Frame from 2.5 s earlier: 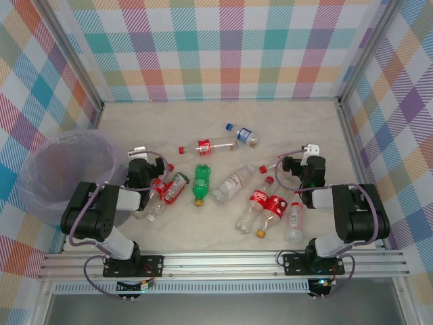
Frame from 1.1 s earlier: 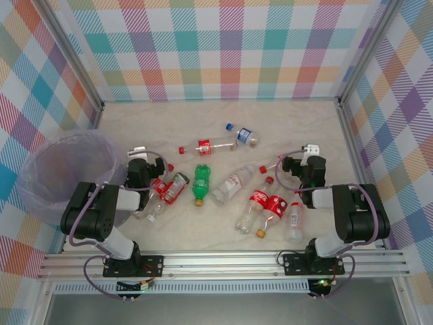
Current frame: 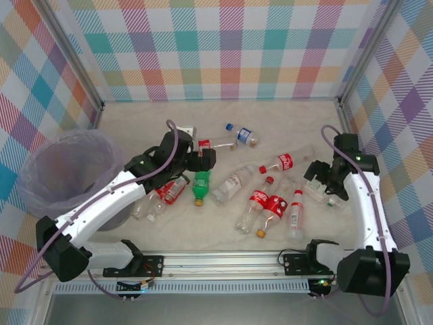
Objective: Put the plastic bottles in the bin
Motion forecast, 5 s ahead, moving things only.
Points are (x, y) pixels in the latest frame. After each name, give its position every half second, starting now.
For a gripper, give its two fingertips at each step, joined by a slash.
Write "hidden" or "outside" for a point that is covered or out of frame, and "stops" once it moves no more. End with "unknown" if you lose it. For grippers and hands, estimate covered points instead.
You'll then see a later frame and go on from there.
cola bottle with red cap: (289, 160) (289, 160) (289, 160) (288, 160) (284, 161) (279, 161) (271, 160) (264, 160) (262, 159) (196, 114) (95, 110)
robot's left gripper: (185, 153)/(210, 154) (202, 162)/(224, 164) (203, 154)/(224, 158) (215, 149)/(237, 156) (230, 144)/(251, 150) (246, 151)/(264, 163) (257, 161)/(274, 176) (259, 164)/(272, 175) (257, 162)/(268, 170) (213, 121)/(226, 125) (81, 115)/(99, 111)
robot's right gripper: (312, 178)/(335, 191) (306, 158)/(323, 174) (296, 147)/(310, 165) (298, 147)/(307, 159) (308, 129)/(316, 137) (289, 146)/(295, 150) (278, 146)/(283, 150) (273, 145)/(277, 148) (274, 142)/(286, 148) (274, 141)/(288, 150) (261, 134)/(274, 140)

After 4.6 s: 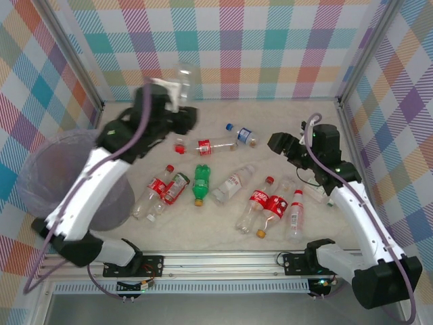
gray bin with purple liner: (75, 179) (75, 179) (76, 178) (87, 166) (106, 147) (115, 139) (121, 134) (127, 129) stops
cola bottle with red cap: (183, 105) (73, 112) (82, 171) (100, 179) (118, 167) (125, 157) (128, 150) (132, 142) (133, 141) hidden (133, 141)
clear bottle with white and green label: (323, 193) (323, 193) (323, 193) (323, 193) (323, 193) (323, 193) (323, 193) (323, 193) (323, 193) (323, 191) (324, 177)
robot's left gripper: (180, 110)/(195, 113) (67, 122)/(85, 117) (74, 163)/(88, 157) (100, 166)/(111, 160) (119, 149)/(129, 144) (140, 131)/(150, 127) (127, 137)/(150, 130) (110, 122)/(137, 115) (108, 117)/(136, 111) (155, 132)/(181, 133) (197, 140)/(221, 142)
robot's right gripper: (269, 140)/(282, 149) (261, 134)/(275, 140) (263, 137)/(279, 142) (265, 138)/(282, 143) (268, 141)/(285, 147) (275, 144)/(295, 151) (298, 170)/(321, 181) (318, 180)/(327, 203) (322, 180)/(325, 204) (321, 180)/(325, 204) (323, 174)/(326, 189)

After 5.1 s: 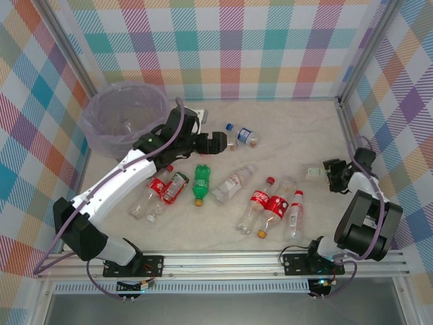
clear bottle with white and green label: (324, 173) (303, 154) (294, 150) (288, 149) (283, 149) (268, 135) (214, 96) (124, 73) hidden hidden hidden
robot's left gripper: (200, 139)/(224, 141) (237, 137)/(255, 137) (257, 157)/(274, 165) (262, 158)/(275, 165) (264, 159)/(273, 163) (260, 150)/(269, 154) (206, 103)/(219, 105) (116, 107)/(131, 105) (124, 126)/(138, 126) (125, 129)/(143, 129) (118, 122)/(145, 122)
robot's right gripper: (325, 167)/(328, 180) (306, 139)/(313, 147) (277, 146)/(284, 149) (274, 144)/(281, 146) (272, 142)/(280, 146) (285, 141)/(303, 148) (285, 141)/(304, 151) (282, 142)/(301, 151) (282, 145)/(301, 154) (291, 157)/(312, 169) (295, 195)/(312, 206)

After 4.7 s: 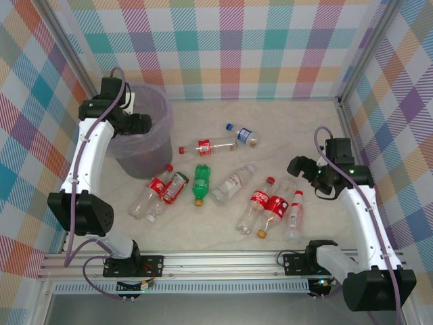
water bottle with red cap: (295, 217) (295, 217) (295, 217) (299, 205) (303, 193) (300, 181) (284, 169) (270, 158) (266, 157) (262, 157) (237, 146)
cola bottle with red cap: (254, 206) (254, 205) (253, 205) (250, 204) (247, 203) stops
robot's left gripper: (122, 128)/(145, 128) (114, 116)/(142, 115) (157, 126)/(184, 132) (195, 147)/(219, 153) (217, 146)/(239, 151) (225, 143)/(246, 146) (221, 153)/(240, 153) (249, 165)/(266, 170) (257, 161)/(271, 165) (258, 162)/(269, 165) (253, 153)/(264, 156)
robot's right gripper: (292, 169)/(313, 181) (296, 197)/(312, 207) (291, 202)/(306, 212) (290, 205)/(303, 215) (301, 192)/(310, 197) (301, 162)/(308, 167) (281, 149)/(287, 153) (270, 143)/(275, 147) (263, 143)/(268, 147) (264, 143)/(273, 151) (280, 145)/(294, 153)

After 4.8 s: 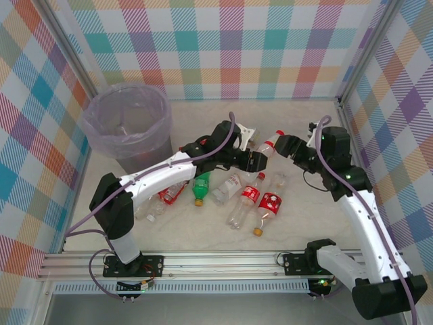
water bottle with red cap: (260, 156) (202, 130) (145, 105) hidden hidden hidden hidden hidden hidden hidden hidden
robot's left gripper: (256, 159)/(266, 162) (239, 123)/(251, 126) (121, 88)/(133, 85) (117, 112)/(129, 109) (123, 121)/(136, 120) (122, 125)/(142, 123) (121, 125)/(142, 123) (117, 103)/(142, 102) (204, 164)/(222, 169) (227, 175)/(243, 180) (227, 175)/(244, 180)
robot's right gripper: (276, 143)/(289, 151) (282, 145)/(297, 154) (276, 143)/(291, 152) (281, 148)/(298, 156) (282, 149)/(299, 158) (281, 150)/(298, 159) (280, 150)/(297, 159) (278, 163)/(293, 170) (273, 189)/(288, 199) (273, 183)/(290, 193) (279, 183)/(290, 189)

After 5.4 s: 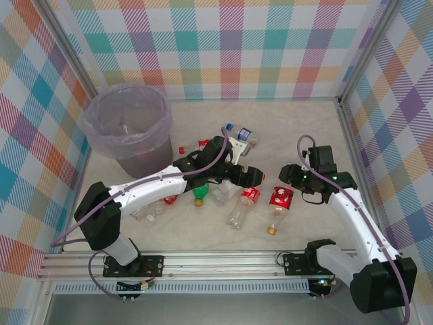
red-label bottle with yellow cap: (281, 198) (272, 190) (267, 181) (263, 168) (223, 115) (146, 85) (99, 95) (118, 119) (129, 132) stops
robot's left gripper: (245, 170)/(262, 177) (260, 182)/(274, 189) (264, 187)/(275, 192) (261, 178)/(271, 181) (233, 112)/(245, 115) (122, 81)/(138, 77) (102, 103)/(118, 98) (117, 125)/(131, 121) (117, 128)/(143, 122) (118, 121)/(143, 116) (128, 108)/(157, 107)
robot's right gripper: (282, 175)/(293, 181) (271, 165)/(280, 170) (267, 161)/(276, 165) (282, 146)/(300, 153) (282, 144)/(298, 153) (276, 144)/(292, 153) (274, 142)/(289, 151) (273, 143)/(288, 152) (272, 142)/(287, 151) (272, 147)/(288, 155) (262, 180)/(277, 188)

